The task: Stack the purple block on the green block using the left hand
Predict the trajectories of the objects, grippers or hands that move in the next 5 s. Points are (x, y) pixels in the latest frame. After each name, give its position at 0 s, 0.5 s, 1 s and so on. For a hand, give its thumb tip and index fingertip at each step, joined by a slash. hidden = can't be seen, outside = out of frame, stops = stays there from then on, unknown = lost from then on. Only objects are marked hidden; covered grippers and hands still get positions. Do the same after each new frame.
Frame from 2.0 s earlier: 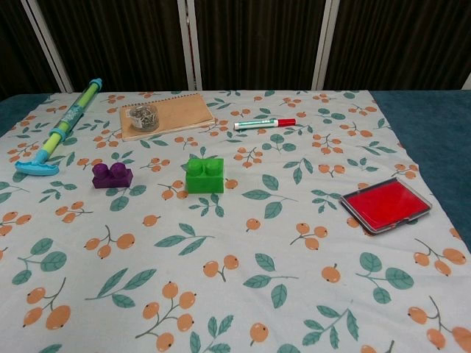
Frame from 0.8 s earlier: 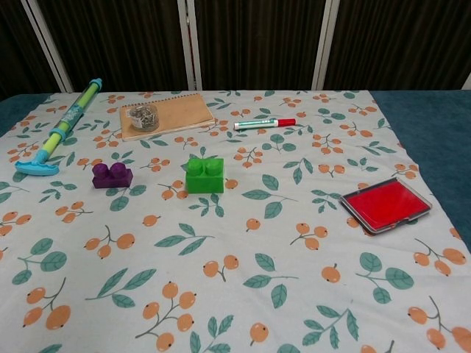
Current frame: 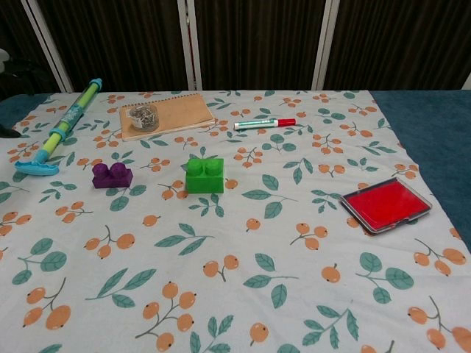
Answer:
purple block: (113, 176) (113, 176) (113, 176) (113, 176) (112, 176) (108, 178) (103, 177) (96, 172) (84, 144) (100, 112) (151, 135)
left robot hand: (18, 135)/(44, 74) (86, 170)/(102, 135) (101, 179)/(119, 144) (111, 190)/(128, 156) (112, 192)/(127, 162) (111, 193)/(121, 166) (106, 191)/(114, 166) (94, 186)/(104, 163) (80, 158)/(91, 135) (98, 128)/(109, 102) (154, 150)/(159, 121)

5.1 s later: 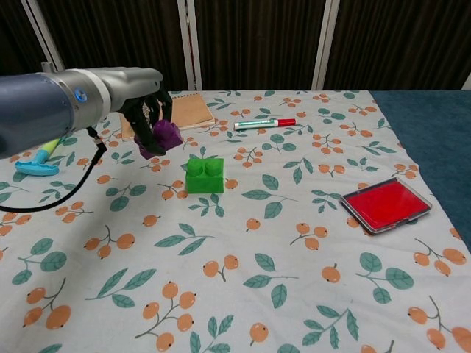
purple block: (158, 139) (167, 100) (185, 123) (190, 139) (192, 145) (194, 154) (204, 158) (202, 161) (200, 161) (194, 161) (187, 162)
green block: (205, 176) (205, 176) (205, 176) (205, 176) (205, 176) (205, 176) (205, 176) (205, 176) (205, 176) (200, 174) (193, 173)
left robot hand: (161, 153)/(166, 124) (168, 117)/(177, 87) (184, 139)/(197, 110) (189, 155)/(202, 127) (189, 159)/(203, 133) (191, 169)/(205, 143) (199, 173)/(214, 147) (197, 176)/(212, 150) (195, 176)/(210, 150) (190, 176)/(205, 150) (182, 179)/(197, 152)

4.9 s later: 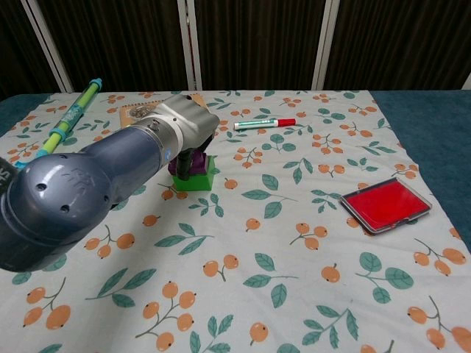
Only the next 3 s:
purple block: (188, 163) (184, 160) (185, 149) (184, 137) (183, 132) stops
green block: (194, 174) (190, 171) (189, 164) stops
left robot hand: (183, 179)/(198, 152) (177, 181)/(194, 151) (178, 170)/(197, 145) (176, 159)/(203, 125) (159, 149)/(184, 108) (108, 140)/(132, 88) outside

